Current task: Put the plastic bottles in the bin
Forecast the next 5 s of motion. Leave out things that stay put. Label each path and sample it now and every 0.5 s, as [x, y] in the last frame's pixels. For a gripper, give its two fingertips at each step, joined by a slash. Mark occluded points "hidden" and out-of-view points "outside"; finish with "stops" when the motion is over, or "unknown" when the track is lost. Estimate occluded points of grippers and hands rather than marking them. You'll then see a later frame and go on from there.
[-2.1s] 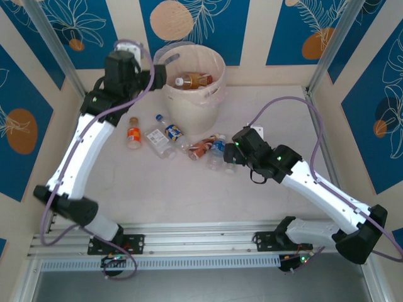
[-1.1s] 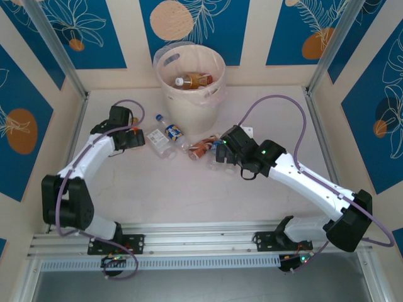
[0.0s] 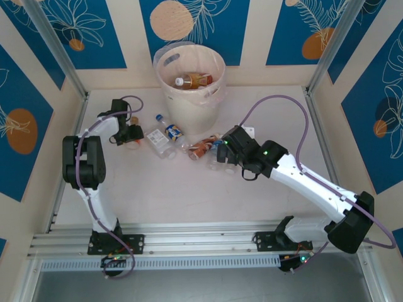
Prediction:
orange-label bottle: [133, 133] [132, 132] [130, 131] [130, 96] [151, 61] [171, 47] [180, 57] [179, 64] [173, 70] [170, 72] [170, 72]
robot's left gripper: [126, 142]/[139, 138] [125, 142]/[139, 137] [126, 141]/[136, 138] [125, 113]/[137, 109] [147, 73]/[160, 71] [172, 59]/[184, 57] [177, 71]/[188, 71] [176, 71]/[190, 71] [175, 69]/[191, 68] [168, 62]/[187, 61] [125, 85]/[152, 83]
robot's right gripper: [224, 151]/[249, 153] [226, 151]/[251, 152] [226, 150]/[252, 152] [227, 151]/[253, 152] [227, 151]/[252, 153] [229, 152]/[255, 154] [235, 154]/[261, 156] [235, 154]/[261, 156] [236, 152]/[263, 156] [241, 154]/[266, 160] [237, 159]/[258, 165]

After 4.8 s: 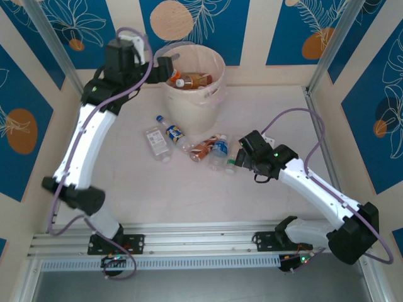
clear bottle with green band: [233, 155] [233, 155] [233, 155] [233, 155] [233, 155] [234, 153] [237, 135] [234, 99] [214, 69] [194, 61] [193, 57]
robot's left gripper: [142, 64]/[168, 63] [108, 121]/[135, 115] [108, 161]/[132, 153] [114, 171]/[137, 163] stops
robot's right gripper: [243, 159]/[265, 166] [231, 159]/[252, 165] [229, 162]/[246, 166] [230, 162]/[245, 166] [229, 162]/[243, 165] [230, 164]/[239, 166] [234, 149]/[243, 150] [231, 114]/[241, 114] [206, 88]/[215, 87] [187, 79]/[196, 78] [187, 71]/[196, 70]

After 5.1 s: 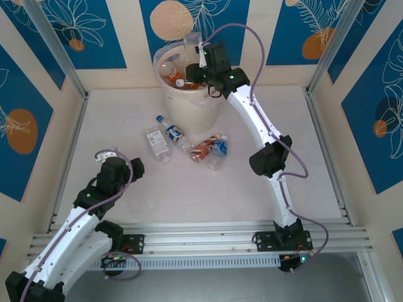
clear bottle with green band: [194, 57] [189, 67] [198, 80] stops
robot's left gripper: [114, 171]/[136, 162] [114, 171]/[137, 162] [116, 170]/[138, 161] [119, 169]/[141, 161] [137, 159]/[158, 152] [151, 153]/[172, 146] [155, 158]/[173, 152] [152, 164]/[172, 157] [155, 154]/[175, 147] [147, 161]/[165, 155] [149, 160]/[160, 156]
robot's right gripper: [189, 71]/[198, 70] [188, 72]/[201, 69] [187, 68]/[203, 65] [190, 68]/[208, 64] [207, 71]/[233, 69] [225, 103]/[251, 103] [232, 110]/[257, 111] [230, 110]/[256, 112] [229, 111]/[254, 113] [233, 110]/[259, 112] [233, 110]/[258, 112]

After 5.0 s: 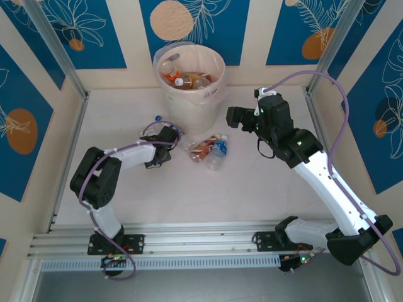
square clear bottle with white label: [154, 142] [154, 141] [154, 140] [151, 130] [146, 113] [141, 97] [180, 60] [183, 60] [186, 64] [194, 70] [200, 74]
robot's left gripper: [149, 160]/[160, 156] [152, 161]/[161, 158] [152, 158]/[161, 155] [153, 157]/[160, 155] [141, 145]/[149, 142] [144, 118]/[153, 116] [174, 83]/[182, 83] [175, 80]/[183, 81] [178, 76]/[185, 76] [177, 75]/[188, 75] [171, 72]/[188, 73]
robot's right gripper: [233, 110]/[258, 112] [232, 111]/[258, 112] [232, 111]/[258, 112] [233, 111]/[259, 113] [234, 114]/[260, 115] [235, 115]/[261, 117] [240, 116]/[266, 119] [241, 118]/[267, 121] stops

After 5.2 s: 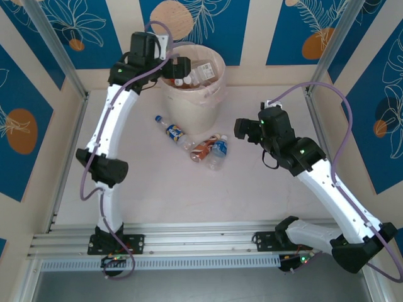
blue-label water bottle with white cap: [218, 153] [218, 153] [218, 153] [218, 153] [218, 153] [219, 153] [220, 153] [223, 153] [226, 152] [231, 137] [227, 100]
robot's left gripper: [164, 64]/[187, 65] [128, 84]/[155, 83] [106, 135]/[132, 128] [106, 156]/[129, 146] [106, 157]/[130, 147] [108, 157]/[131, 147] stops
robot's right gripper: [241, 123]/[268, 126] [229, 143]/[253, 144] [214, 156]/[238, 158] [210, 156]/[232, 158] [209, 157]/[230, 159] [212, 156]/[230, 159] [212, 157]/[229, 159] [217, 157]/[233, 159] [219, 157]/[231, 158] [226, 144]/[239, 145] [226, 106]/[239, 106]

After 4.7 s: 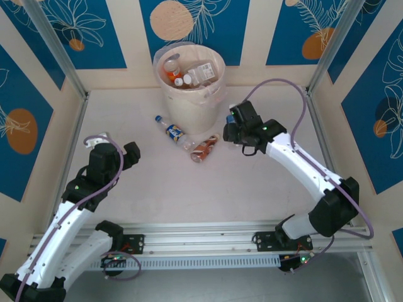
blue-label water bottle with white cap: [234, 126] [220, 78] [196, 55] [182, 55] [178, 63] [176, 70] [173, 77] stops
robot's left gripper: [108, 156]/[131, 146] [111, 156]/[134, 146] [113, 155]/[135, 145] [113, 155]/[136, 145] [113, 155]/[136, 145] [113, 155]/[136, 145] [117, 154]/[139, 145] [132, 142]/[154, 134] [146, 140]/[164, 129] [157, 140]/[173, 129] [162, 140]/[178, 129]
robot's right gripper: [229, 133]/[242, 134] [217, 85]/[230, 84] [188, 61]/[200, 57] [177, 65]/[189, 60] [176, 70]/[190, 63] [177, 71]/[190, 64] [179, 73]/[192, 66] [198, 70]/[221, 63] [227, 113]/[253, 112] [239, 124]/[265, 126] [238, 127]/[264, 129]

